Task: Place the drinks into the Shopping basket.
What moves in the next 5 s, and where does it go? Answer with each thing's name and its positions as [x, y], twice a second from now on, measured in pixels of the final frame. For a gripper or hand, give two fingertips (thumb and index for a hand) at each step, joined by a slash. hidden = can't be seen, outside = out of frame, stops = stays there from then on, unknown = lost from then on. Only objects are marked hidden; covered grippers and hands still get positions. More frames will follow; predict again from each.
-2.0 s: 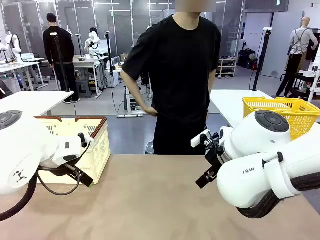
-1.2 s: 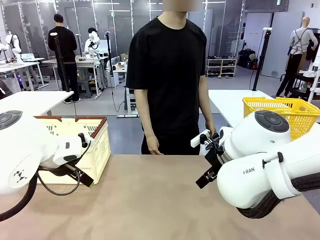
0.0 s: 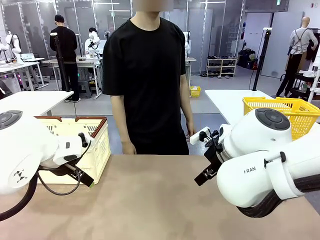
green and white soda can: hidden hidden hidden hidden hidden hidden hidden hidden hidden [251, 83] [226, 118]
hand on the left: [135, 154]/[131, 159] [136, 154]/[132, 159] [138, 154]/[134, 159] [138, 154]/[135, 159] [147, 149]/[144, 155] [192, 127]/[192, 133] [237, 106]/[239, 112] [261, 103]/[265, 109] [265, 107]/[268, 115] [248, 74]/[259, 83] [227, 116]/[231, 121]
hand on the right: [187, 136]/[189, 142] [187, 136]/[190, 142] [187, 136]/[190, 141] [187, 135]/[190, 140] [189, 134]/[191, 139] [195, 131]/[197, 136] [202, 129]/[203, 134] outside outside [208, 131]/[210, 135] [206, 135]/[210, 137]
robot's left gripper: [91, 184]/[75, 173] [109, 168]/[90, 158] [123, 163]/[100, 156] [110, 167]/[87, 159] [74, 176]/[51, 172] [65, 184]/[41, 184] stops
robot's right gripper: [216, 170]/[198, 182] [209, 153]/[187, 165] [200, 152]/[175, 162] [212, 156]/[188, 167] [238, 169]/[214, 173] [242, 183]/[218, 183] stops

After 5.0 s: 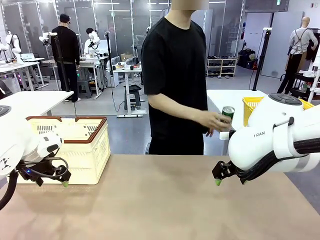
green and white soda can: [226, 118] [259, 173] [265, 188] stops
hand on the left: [227, 116]/[231, 121] [254, 167]/[263, 175] [262, 180]/[270, 189] [214, 152]/[217, 157] [168, 150]/[166, 154] [163, 151]/[160, 155] [151, 152]/[146, 155] [139, 153]/[133, 156] [133, 154]/[128, 158] stops
hand on the right: [206, 135]/[210, 137] outside outside outside [204, 131]/[206, 135] [203, 133]/[205, 137] [199, 135]/[200, 140] [191, 136]/[192, 141] [184, 135]/[186, 140] [181, 134]/[182, 139] [181, 134]/[182, 139]
robot's right gripper: [242, 184]/[218, 183] [242, 184]/[218, 183] [241, 184]/[218, 184] [249, 173]/[225, 175] [284, 148]/[257, 153] [293, 149]/[265, 153] [289, 156]/[263, 159] [282, 167]/[257, 169] [279, 175]/[255, 176] [278, 181]/[254, 182] [272, 180]/[257, 180]

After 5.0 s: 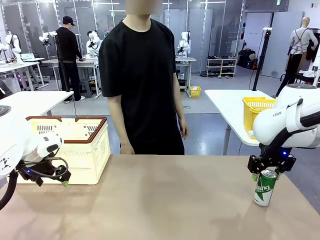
green and white soda can: [265, 188] [266, 188] [267, 183] [270, 169] [261, 162] [217, 167] [177, 169] [161, 170] [159, 174] [159, 180] [159, 181]
hand on the left: [134, 154]/[130, 158] [136, 154]/[132, 159] [143, 154]/[139, 159] [151, 154]/[147, 159] [159, 154]/[155, 159] [164, 153]/[160, 157] [163, 151]/[159, 155] [161, 150]/[157, 154] [164, 136]/[163, 141] [178, 109]/[183, 114] [192, 98]/[193, 102]
hand on the right: [181, 134]/[182, 139] [181, 134]/[183, 137] [187, 132]/[189, 136] [193, 132]/[194, 135] [211, 115]/[214, 118] outside outside outside outside outside [191, 87]/[199, 94]
robot's right gripper: [272, 180]/[257, 180] [266, 182]/[263, 182] [271, 181]/[257, 181] [275, 164]/[259, 164] [268, 154]/[252, 155] [218, 160]/[205, 165] [178, 158]/[166, 165] [163, 160]/[152, 167] [161, 165]/[151, 172] [161, 170]/[151, 176] [164, 168]/[148, 177]

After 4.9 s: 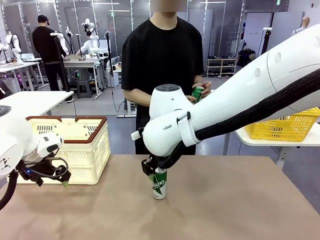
green and white soda can: [196, 96] [181, 101] hidden [163, 115] [165, 116] [165, 117] [165, 119] [166, 124] [173, 147] [175, 175] [174, 176]
hand on the left: [195, 98]/[196, 102] [178, 97]/[183, 103] [166, 110]/[169, 116] [161, 111]/[165, 118] [162, 112]/[166, 118] [162, 113]/[167, 119] [162, 114]/[166, 121] [164, 119]/[167, 127] [173, 141]/[171, 152] [177, 165]/[172, 174] [177, 146]/[173, 151]
hand on the right: [193, 87]/[202, 94] [182, 89]/[186, 96] outside [182, 133]/[184, 138] [183, 134]/[185, 138] [182, 134]/[183, 138] [182, 134]/[183, 139] [182, 134]/[184, 138] [183, 132]/[186, 136] [185, 129]/[187, 133] [191, 129]/[193, 133]
robot's left gripper: [65, 185]/[42, 183] [65, 185]/[42, 183] [65, 185]/[42, 183] [65, 185]/[42, 183] [65, 185]/[42, 184] [65, 185]/[42, 184] [65, 185]/[42, 184] [95, 189]/[77, 181] [116, 171]/[100, 160] [153, 169]/[138, 156] [142, 171]/[129, 157]
robot's right gripper: [164, 169]/[149, 178] [165, 165]/[148, 175] [180, 159]/[162, 171] [209, 158]/[191, 170] [262, 172]/[238, 180] [283, 177]/[257, 182] stops

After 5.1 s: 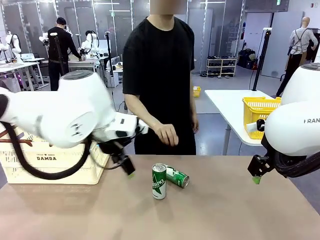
hand on the left: [177, 142]/[173, 146] [163, 146]/[161, 150] [162, 146]/[159, 151] [155, 147]/[152, 151] [143, 147]/[139, 151] [134, 147]/[131, 151] [127, 148]/[123, 151] [125, 151]/[121, 154] stops
hand on the right: [193, 130]/[194, 133] [205, 131]/[206, 134] [209, 133]/[210, 137] [206, 135]/[207, 140] [198, 137]/[199, 141] [190, 136]/[192, 140] [184, 134]/[185, 138] [181, 131]/[182, 136] stops
robot's left gripper: [134, 174]/[121, 159] [99, 195]/[87, 179] [107, 191]/[95, 175] [144, 176]/[132, 161] [163, 167]/[151, 152] [169, 169]/[157, 154] [169, 169]/[157, 154] [165, 177]/[154, 162] [165, 180]/[154, 166] [163, 180]/[156, 172] [163, 180]/[156, 172]

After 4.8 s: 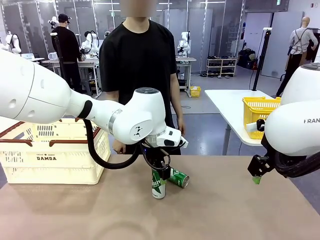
green and white soda can: [158, 181] [152, 171] [148, 149] [149, 135] [141, 121] [120, 108] [98, 94] [70, 89] [43, 103] [28, 114] [29, 115]
hand on the left: [125, 151]/[121, 154] [125, 150]/[121, 154] [126, 151]/[122, 154] [131, 151]/[127, 154] [137, 151]/[133, 154] [144, 151]/[140, 154] [151, 150]/[147, 154] [156, 149]/[151, 152] [147, 146]/[143, 150] [139, 148]/[135, 151] [130, 149]/[126, 152]
hand on the right: [179, 132]/[181, 136] [178, 132]/[180, 137] [178, 132]/[180, 137] [181, 130]/[183, 135] [186, 130]/[188, 134] [194, 131]/[196, 136] [201, 133]/[203, 137] [209, 136]/[210, 140] [202, 137]/[203, 142] [195, 135]/[197, 139] [186, 134]/[188, 139]
robot's left gripper: [162, 179]/[159, 175] [159, 175]/[152, 166] [154, 144]/[146, 135] [155, 123]/[146, 115] [155, 125]/[147, 117] [147, 122]/[138, 114] [113, 91]/[101, 87] [74, 86]/[61, 85] [48, 101]/[34, 101] [34, 109]/[19, 111] [35, 110]/[20, 112]

